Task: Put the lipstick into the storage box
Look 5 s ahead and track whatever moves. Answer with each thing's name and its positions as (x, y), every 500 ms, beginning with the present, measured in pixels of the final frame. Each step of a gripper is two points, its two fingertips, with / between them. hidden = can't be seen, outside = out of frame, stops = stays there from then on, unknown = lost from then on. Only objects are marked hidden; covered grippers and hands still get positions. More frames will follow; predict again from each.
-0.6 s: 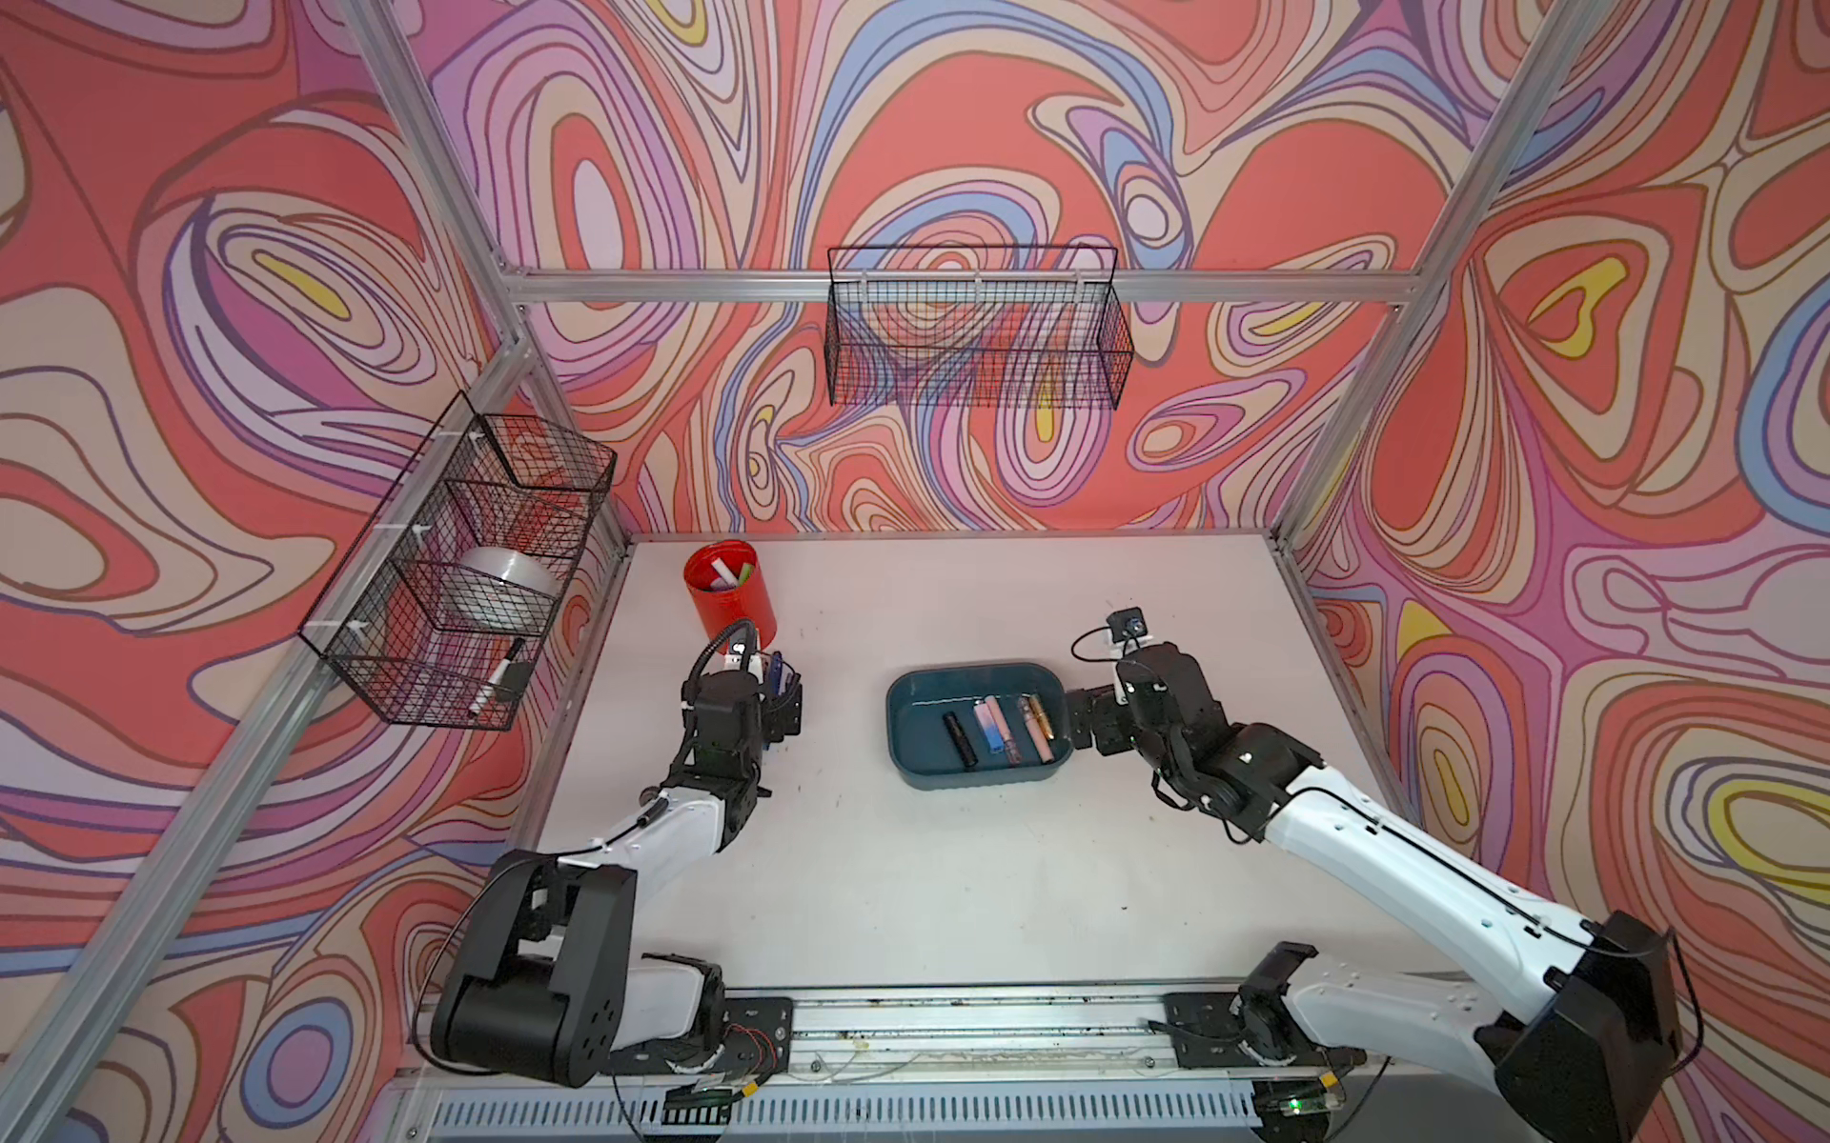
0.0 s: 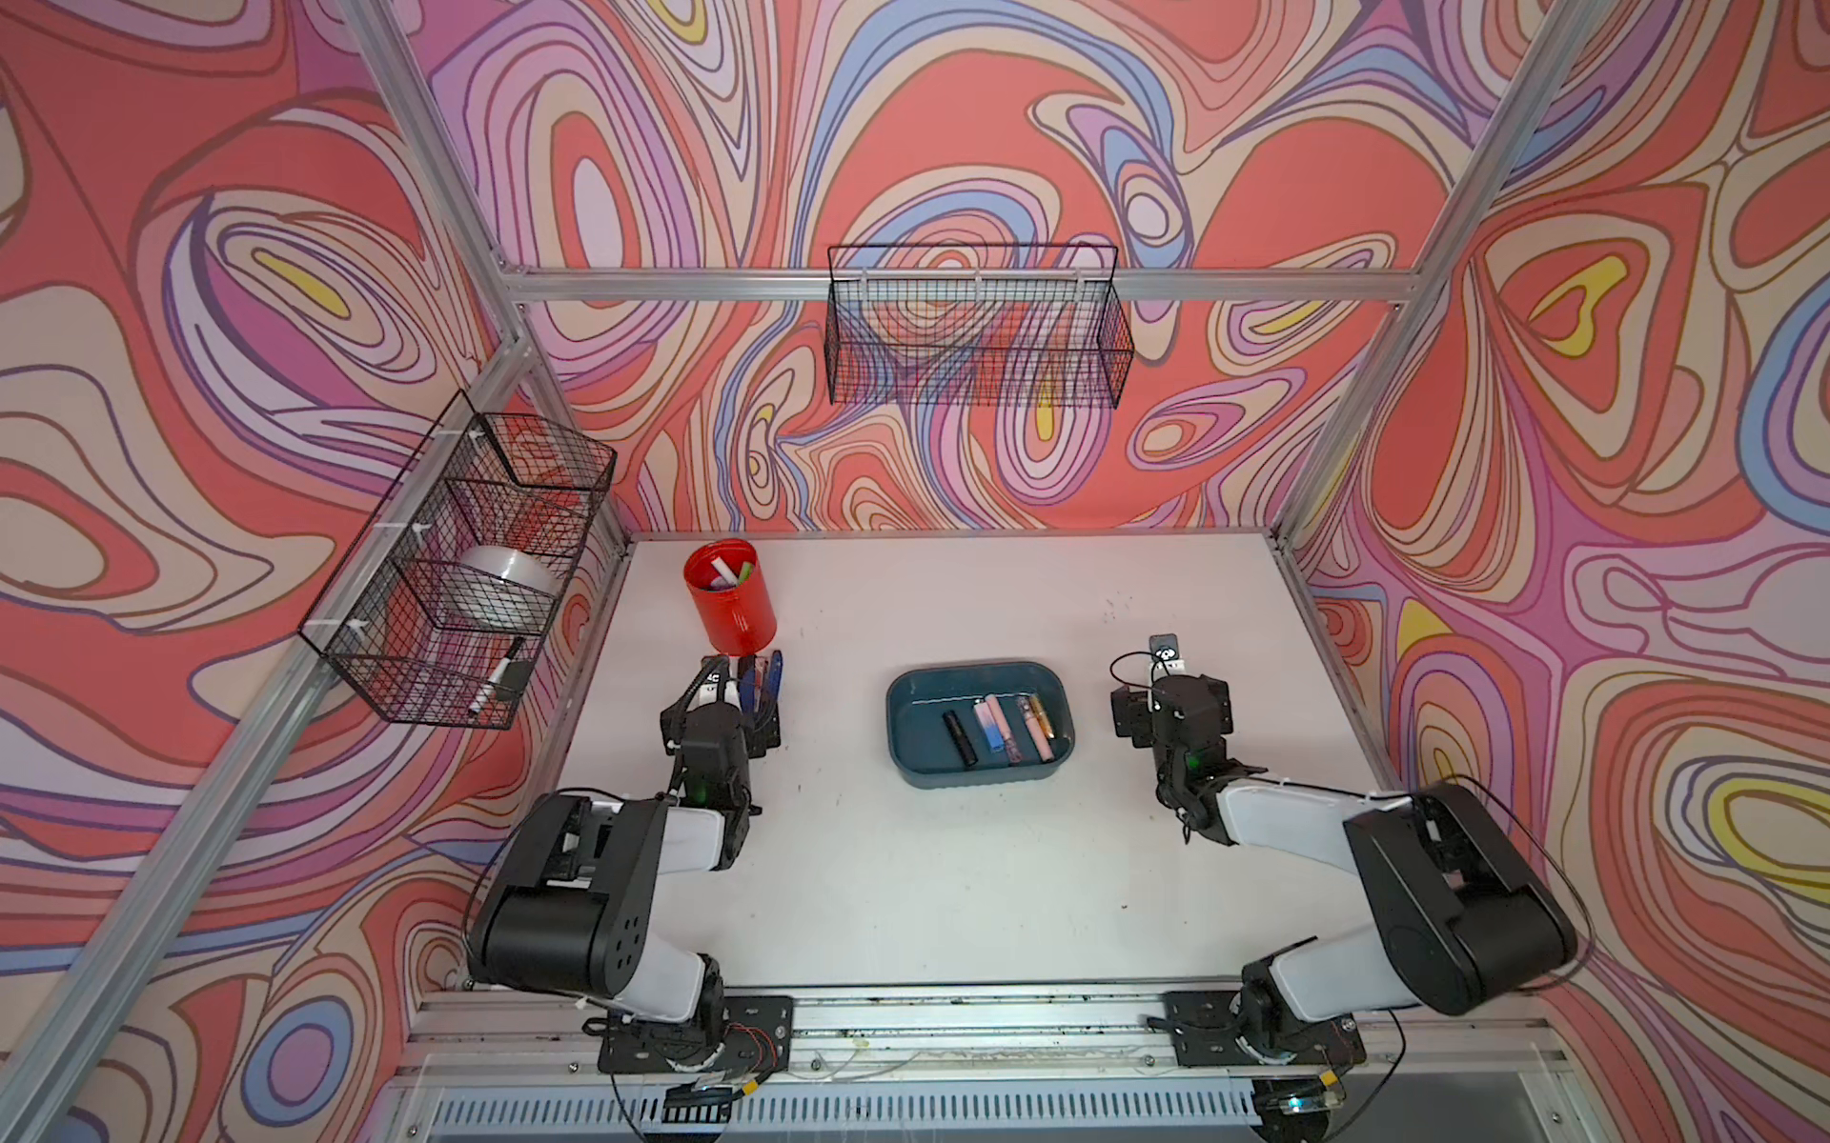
right gripper: (1121, 732)/(1118, 700) (1134, 717)/(1136, 682) (1147, 703)/(1154, 664) stops

